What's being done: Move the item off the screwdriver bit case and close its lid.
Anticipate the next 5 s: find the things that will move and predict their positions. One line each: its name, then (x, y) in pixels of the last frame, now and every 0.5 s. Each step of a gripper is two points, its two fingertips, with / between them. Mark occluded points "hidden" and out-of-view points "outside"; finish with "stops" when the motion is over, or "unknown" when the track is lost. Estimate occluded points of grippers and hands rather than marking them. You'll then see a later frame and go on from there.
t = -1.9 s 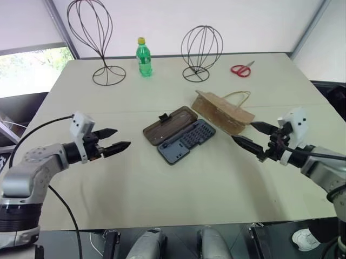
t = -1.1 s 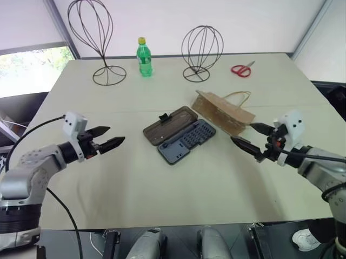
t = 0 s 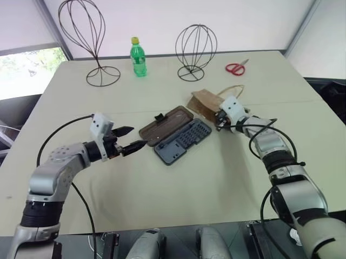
brown paper bag: (217, 109) (247, 111) (295, 116) (301, 119) (306, 119) (304, 120) stops
screwdriver bit case: (175, 134) (175, 134) (175, 134) (177, 134) (180, 133) (179, 133) (179, 137) (178, 148) (175, 165) (174, 167) (173, 168)
left gripper: (135, 128)/(148, 141) (136, 127)/(150, 140) (141, 127)/(155, 141) (141, 122)/(155, 135) (139, 113)/(153, 123) (147, 116)/(158, 130) (151, 122)/(156, 129) (154, 131)/(156, 133) (158, 138)/(159, 140) (154, 126)/(157, 132) (150, 103)/(156, 115)
right gripper: (223, 103)/(214, 113) (245, 108)/(241, 113) (287, 112)/(282, 116) (275, 101)/(257, 115) (241, 88)/(221, 107) (232, 99)/(211, 115) (237, 101)/(215, 116) (240, 116)/(221, 133) (244, 139)/(231, 161) (241, 140)/(228, 162) (239, 140)/(227, 162)

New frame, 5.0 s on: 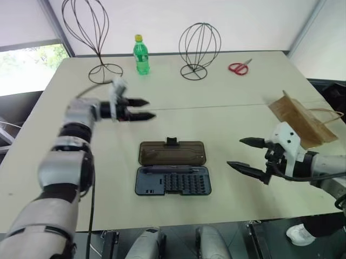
screwdriver bit case: (173, 168) (173, 168) (176, 168) (175, 168) (174, 167) (173, 162) (171, 156) (170, 155) (170, 157) (170, 159) (173, 164)
left gripper: (150, 103)/(156, 115) (151, 159)/(153, 163) (150, 179)/(150, 181) (148, 174)/(148, 176) (148, 173)/(148, 176) (149, 172)/(149, 174) (136, 148)/(137, 150) (129, 131)/(129, 132) (143, 136)/(143, 138) (153, 138)/(153, 140) (165, 139)/(165, 141)
right gripper: (239, 140)/(227, 162) (236, 122)/(222, 142) (221, 115)/(207, 133) (202, 127)/(191, 144) (193, 138)/(191, 144) (190, 135)/(191, 138) (194, 130)/(196, 134) (198, 126)/(198, 137) (202, 121)/(199, 144) (210, 127)/(202, 150) (190, 154)/(186, 167)

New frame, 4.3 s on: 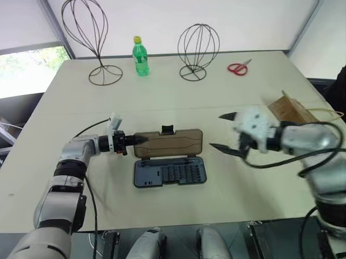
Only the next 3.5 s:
brown paper bag: (301, 120) (304, 122) (307, 123) (305, 122) (298, 122) (295, 123) (302, 129) (314, 135)
screwdriver bit case: (169, 158) (172, 162) (174, 167) (174, 169) (171, 170) (169, 171) (173, 171) (180, 171)
left gripper: (149, 138)/(149, 140) (160, 139)/(160, 141) (172, 139)/(172, 141) (178, 147)/(178, 149) (172, 152)/(170, 154) (167, 155)/(165, 157) (171, 155)/(169, 157) (184, 153)/(183, 155)
right gripper: (218, 117)/(209, 144) (198, 143)/(192, 160) (177, 170)/(176, 177) (168, 182)/(168, 185) (167, 184)/(167, 187) (165, 184)/(164, 186) (169, 181)/(168, 184) (176, 178)/(175, 181)

